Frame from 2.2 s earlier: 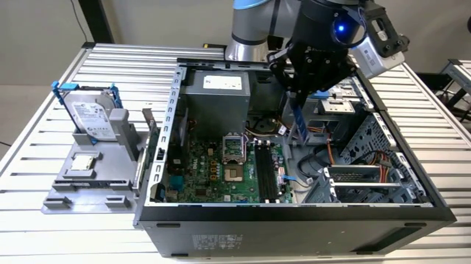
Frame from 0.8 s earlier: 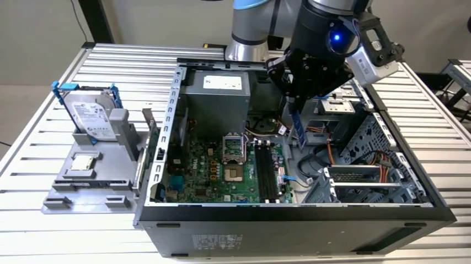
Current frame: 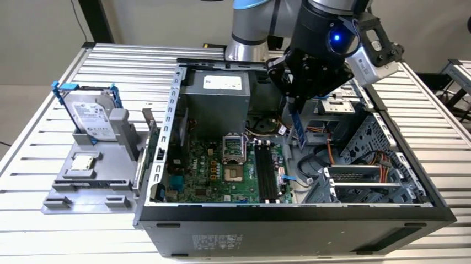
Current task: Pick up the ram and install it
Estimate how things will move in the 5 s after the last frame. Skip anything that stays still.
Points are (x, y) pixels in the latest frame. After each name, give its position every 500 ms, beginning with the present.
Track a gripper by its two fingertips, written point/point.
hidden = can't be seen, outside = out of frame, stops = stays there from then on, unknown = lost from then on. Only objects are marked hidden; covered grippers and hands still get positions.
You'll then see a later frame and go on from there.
blue RAM stick: (297, 125) (296, 128) (295, 131) (293, 134) (292, 137) (291, 139) (290, 141) (288, 144) (287, 146) stops
gripper: (294, 111)/(294, 111) (293, 114)/(293, 114) (292, 117)/(292, 117) (290, 121)/(290, 121) (290, 123)/(290, 123) (289, 125)/(289, 125) (288, 129)/(288, 129) (286, 131)/(286, 131) (284, 134)/(284, 134) stops

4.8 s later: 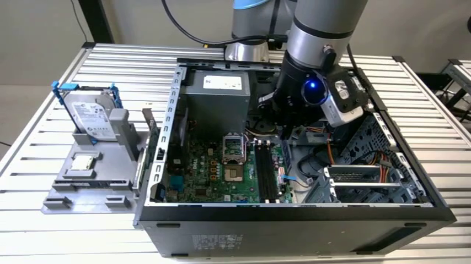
blue RAM stick: (286, 147) (285, 150) (283, 153) (282, 156) (280, 159) (279, 162) (278, 164) (277, 166) stops
gripper: (283, 136)/(283, 136) (282, 139)/(282, 139) (281, 142)/(281, 142) (279, 145)/(279, 145) (277, 148)/(277, 148) (277, 153)/(277, 153) (276, 156)/(276, 156) (275, 157)/(275, 157) stops

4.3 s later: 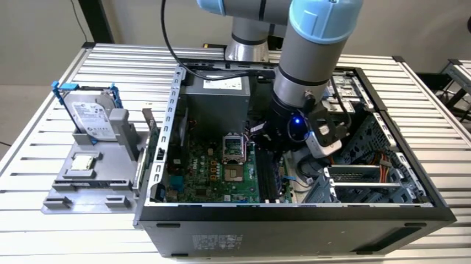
gripper: (274, 159)/(274, 159) (274, 159)/(274, 159) (273, 160)/(273, 160) (273, 161)/(273, 161) (273, 161)/(273, 161) (272, 161)/(272, 161) (272, 162)/(272, 162) (272, 162)/(272, 162) (272, 162)/(272, 162) (292, 159)/(254, 159) (293, 158)/(254, 157)

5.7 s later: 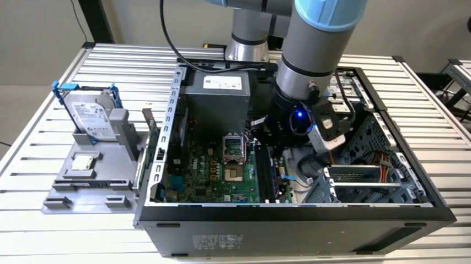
gripper: (296, 152)/(255, 151) (274, 155)/(274, 155) stops

